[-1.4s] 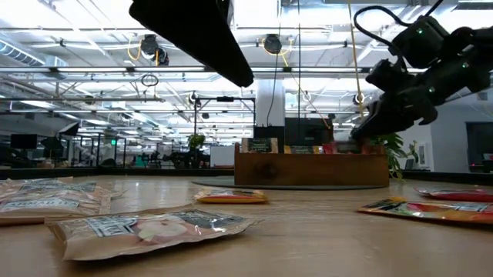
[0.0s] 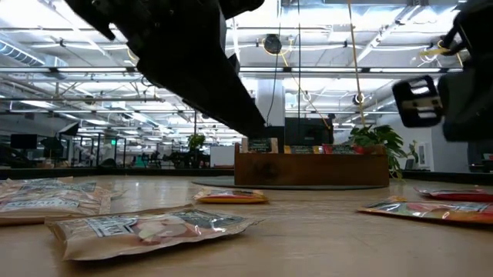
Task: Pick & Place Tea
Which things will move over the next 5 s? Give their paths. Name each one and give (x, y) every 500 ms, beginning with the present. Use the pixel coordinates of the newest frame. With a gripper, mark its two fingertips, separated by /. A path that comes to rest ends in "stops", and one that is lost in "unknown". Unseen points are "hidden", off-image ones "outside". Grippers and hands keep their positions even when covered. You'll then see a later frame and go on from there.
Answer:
yellow mango tea packet: (231, 196) (231, 195) (230, 194) (230, 193) (223, 194) (209, 195) (196, 195) (193, 195) (193, 195) (197, 189) (201, 171)
robot's left gripper: (266, 136)/(264, 131) (224, 151)/(227, 152) (201, 146)/(199, 142) (209, 146)/(209, 140) (191, 164)/(199, 160) (183, 182)/(191, 178) (180, 203)/(194, 195) (152, 215)/(161, 209) (166, 209)/(167, 206) (176, 188)/(176, 187) (200, 153)/(200, 152)
robot's right gripper: (442, 140)/(441, 140) (356, 111)/(356, 111) (253, 163)/(253, 163) (243, 201)/(243, 201) (257, 222)/(257, 222) (262, 248)/(262, 248) (265, 268)/(265, 268) (267, 270)/(267, 270) (266, 269)/(266, 269) (266, 259)/(266, 259) (285, 154)/(278, 150)

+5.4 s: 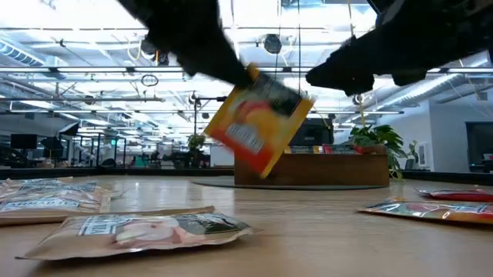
yellow mango tea packet: (259, 121) (274, 96) (281, 86) (282, 86) (283, 87) (287, 94) (294, 105) (301, 117) (302, 138) (300, 162) (300, 161)
robot's left gripper: (253, 86)/(253, 86) (271, 58)/(271, 58) (274, 57)/(274, 56) (275, 56)/(275, 56) (278, 61)/(279, 61) (274, 63)/(276, 59) (194, 67)/(180, 58) (168, 80)/(164, 79) (169, 96)/(163, 95) (165, 100)/(161, 99) (179, 100)/(177, 100)
robot's right gripper: (316, 63)/(301, 78) (316, 72)/(303, 87) (326, 59)/(307, 78) (312, 64)/(300, 81) (303, 73)/(302, 73) (305, 83)/(305, 83) (310, 89)/(310, 89) (304, 84)/(304, 84) (302, 133)/(302, 133) (299, 148)/(299, 148) (297, 130)/(297, 131)

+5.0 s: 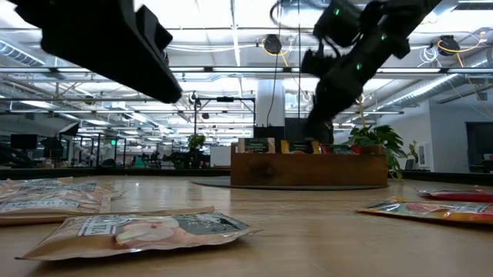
beige apple tea packet: (52, 202) (52, 202) (52, 202) (52, 202) (73, 198) (92, 196) (117, 189) (150, 178) (179, 122) (286, 92) (283, 100)
robot's left gripper: (179, 100)/(177, 100) (136, 134)/(132, 132) outside outside outside (7, 250)/outside (51, 234)/(42, 237) (93, 223)/(88, 226) (95, 194)/(88, 194) (214, 62)/(213, 59) (252, 108)/(261, 96)
robot's right gripper: (297, 130)/(297, 131) (292, 71)/(277, 80) (204, 103)/(198, 114) (144, 149)/(141, 168) (147, 163)/(149, 180) (149, 161)/(149, 181) (149, 178)/(152, 194) (143, 192)/(144, 200) (179, 148)/(178, 149) (279, 125)/(279, 126) (278, 137)/(277, 137)

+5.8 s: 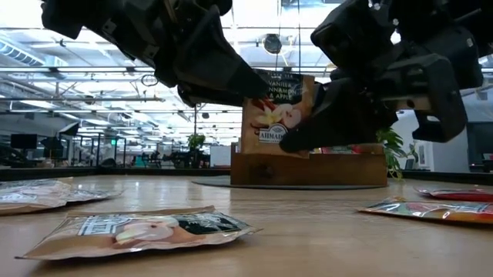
beige apple tea packet: (277, 113) (267, 124) (256, 135) (255, 137) (255, 139) (256, 135) (264, 119) (264, 143) (261, 137) (262, 132) (260, 123)
robot's left gripper: (266, 105)/(269, 97) (260, 105)/(260, 105) (242, 120)/(242, 120) (243, 120)/(243, 120) (244, 121)/(244, 120) (200, 149)/(195, 147) (175, 147)/(167, 146) (182, 150)/(176, 150) (171, 154)/(163, 154) (163, 153)/(153, 154) (167, 152)/(157, 153)
robot's right gripper: (270, 147)/(269, 147) (289, 169)/(284, 167) (277, 125)/(267, 127) (261, 108)/(256, 111) (257, 106)/(257, 106) (249, 106)/(249, 106) (267, 99)/(267, 99) (252, 125)/(252, 125) (246, 115)/(246, 115) (258, 114)/(258, 114) (255, 104)/(255, 104)

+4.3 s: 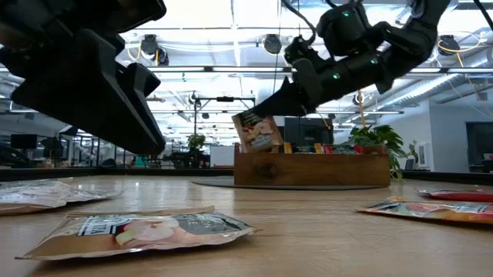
beige apple tea packet: (260, 133) (263, 128) (260, 134) (260, 150) (261, 154) (261, 157) (261, 159) (261, 159) hidden hidden (261, 159)
red strawberry tea packet: (459, 195) (459, 195) (459, 195) (459, 195) (459, 195) (459, 195) (459, 195) (459, 195) (459, 195) (427, 194) (396, 194)
robot's left gripper: (165, 153)/(155, 154) (167, 152)/(158, 153) (165, 153)/(156, 154) (166, 152)/(157, 153) (166, 152)/(157, 153) (170, 148)/(161, 148) (250, 127)/(250, 120) (306, 158)/(310, 155) (296, 167)/(299, 166) (303, 158)/(307, 157) (301, 159)/(305, 158)
robot's right gripper: (251, 112)/(251, 112) (257, 107)/(257, 107) (255, 116)/(255, 116) (254, 132)/(254, 132) (253, 120)/(254, 121) (269, 83)/(264, 87) (419, 83)/(409, 85) (427, 127)/(427, 127) (477, 158)/(477, 158) (484, 196)/(484, 196) (426, 239)/(426, 239)

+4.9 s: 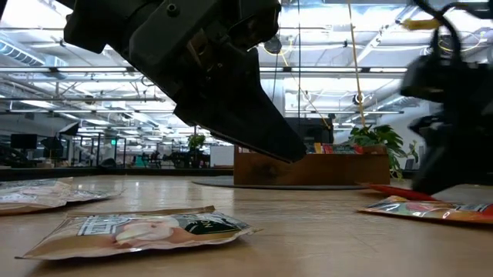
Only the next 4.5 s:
red strawberry tea packet: (402, 193) (378, 197) (372, 196) (360, 196) (356, 196) (353, 196) (349, 195) (345, 193) (342, 165) (341, 92)
robot's left gripper: (301, 160)/(305, 158) (295, 171)/(303, 167) (300, 174)/(320, 159) (329, 223)/(362, 216) (283, 207)/(310, 203) (274, 214)/(302, 211) (290, 218)/(320, 207) (300, 211)/(312, 208) (313, 189)/(313, 189) (322, 91)/(323, 91)
robot's right gripper: (428, 228)/(428, 228) (428, 264)/(428, 264) (420, 259)/(420, 259) (400, 259)/(400, 259) (400, 263)/(400, 263) (400, 263)/(400, 263) (390, 259)/(390, 259) (386, 256)/(386, 256) (375, 204)/(375, 204) (376, 72)/(373, 73)

